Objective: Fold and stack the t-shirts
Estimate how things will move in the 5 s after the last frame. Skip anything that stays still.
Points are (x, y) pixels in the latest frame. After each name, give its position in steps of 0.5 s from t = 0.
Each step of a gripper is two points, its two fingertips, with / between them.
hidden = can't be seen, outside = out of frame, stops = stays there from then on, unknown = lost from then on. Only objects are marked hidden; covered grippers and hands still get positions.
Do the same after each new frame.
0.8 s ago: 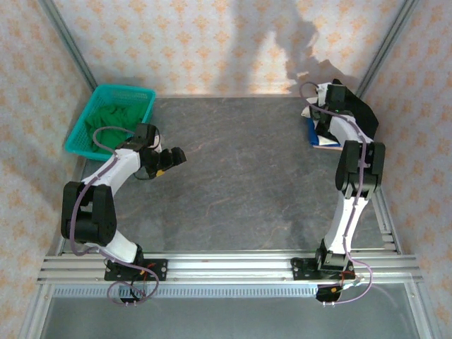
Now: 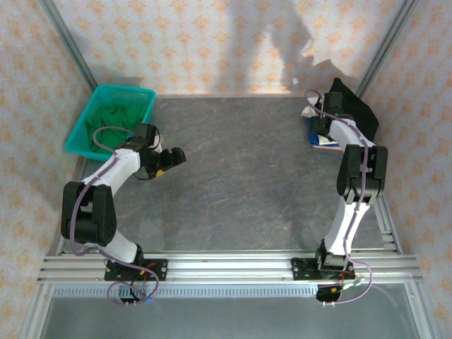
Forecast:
black t-shirt: (348, 117) (349, 119) (348, 121) (346, 124) stops
robot's left gripper: (164, 171)/(183, 161) (164, 170)/(183, 161) (164, 170)/(183, 161) (164, 171)/(183, 162) (164, 172)/(183, 163) (164, 173)/(183, 164) (154, 159)/(176, 150) (119, 165)/(144, 155) (120, 168)/(145, 161) (136, 161)/(160, 159) (137, 159)/(161, 157)
robot's right gripper: (317, 126)/(335, 125) (334, 128)/(334, 128) (329, 139)/(338, 136) (329, 98)/(348, 98) (309, 101)/(324, 103) (306, 108)/(326, 107) (311, 119)/(336, 121) (299, 159)/(325, 161) (309, 157)/(334, 161) (304, 159)/(328, 163) (307, 157)/(330, 163)

